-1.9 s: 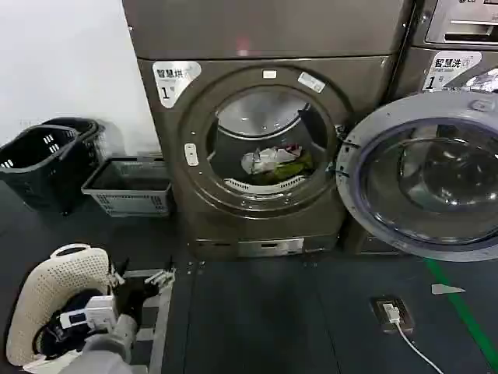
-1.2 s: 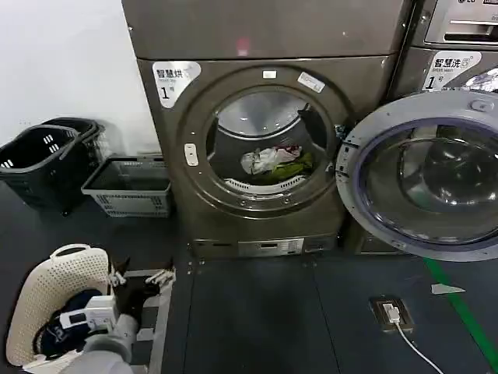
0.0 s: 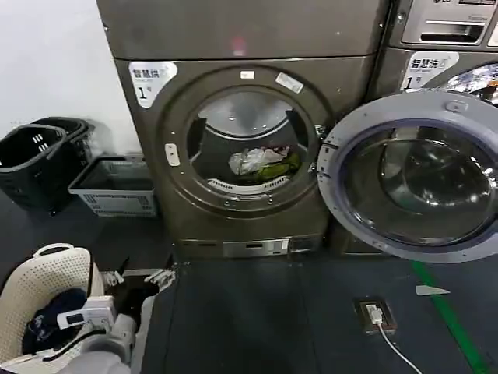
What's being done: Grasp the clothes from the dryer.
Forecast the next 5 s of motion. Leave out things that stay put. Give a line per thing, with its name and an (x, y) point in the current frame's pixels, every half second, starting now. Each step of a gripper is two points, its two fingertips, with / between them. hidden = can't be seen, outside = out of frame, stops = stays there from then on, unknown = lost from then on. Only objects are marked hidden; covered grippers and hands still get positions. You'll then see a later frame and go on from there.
olive green garment: (272, 168) (264, 170) (257, 169) (252, 170) (242, 171) (236, 171) (232, 171) (228, 171) (228, 174) (226, 181) (225, 187)

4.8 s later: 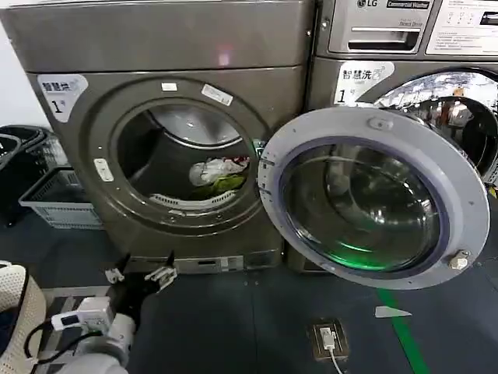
olive green garment: (224, 184) (226, 191) (227, 198) (225, 205) (226, 212) (224, 222) (223, 230) (224, 240) (224, 249) stops
robot gripper: (129, 252)/(173, 250) (129, 252)/(172, 250) (129, 252)/(172, 250) (128, 252)/(172, 249) (129, 252)/(172, 249) (129, 252)/(172, 249) (129, 252)/(172, 249) (128, 252)/(171, 249) (127, 252)/(171, 249) (126, 248)/(169, 246) (130, 237)/(170, 235)

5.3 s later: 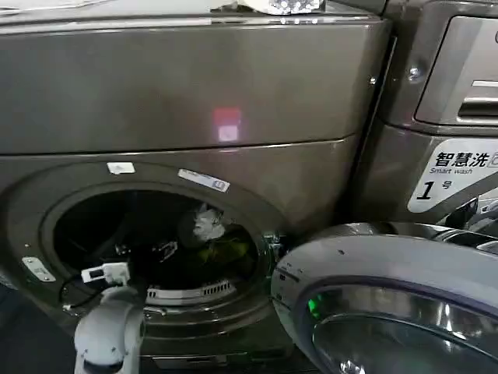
robot gripper: (138, 229)/(175, 227) (159, 228)/(188, 235) (179, 227)/(201, 242) (198, 226)/(212, 249) (207, 226)/(213, 252) (214, 228)/(216, 254) (215, 229)/(219, 253) (216, 232)/(221, 252) (218, 237)/(222, 251) (219, 242)/(222, 248) (218, 239)/(221, 244)

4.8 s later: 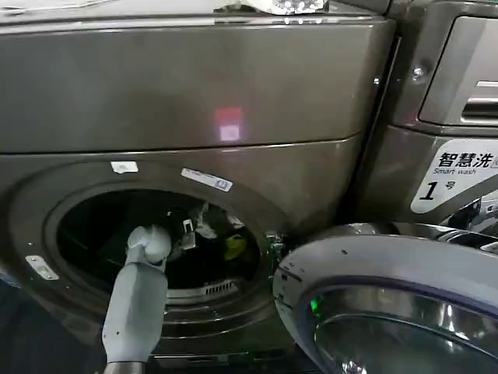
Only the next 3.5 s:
olive green garment: (226, 248) (226, 243) (204, 227) (182, 211) (174, 213) (169, 214) stops
robot gripper: (219, 242)/(222, 246) (217, 235)/(219, 240) (196, 217)/(200, 221) (175, 199)/(180, 201) (168, 203)/(173, 203) (165, 206)/(169, 205) (167, 209)/(171, 208) (168, 210)/(173, 209)

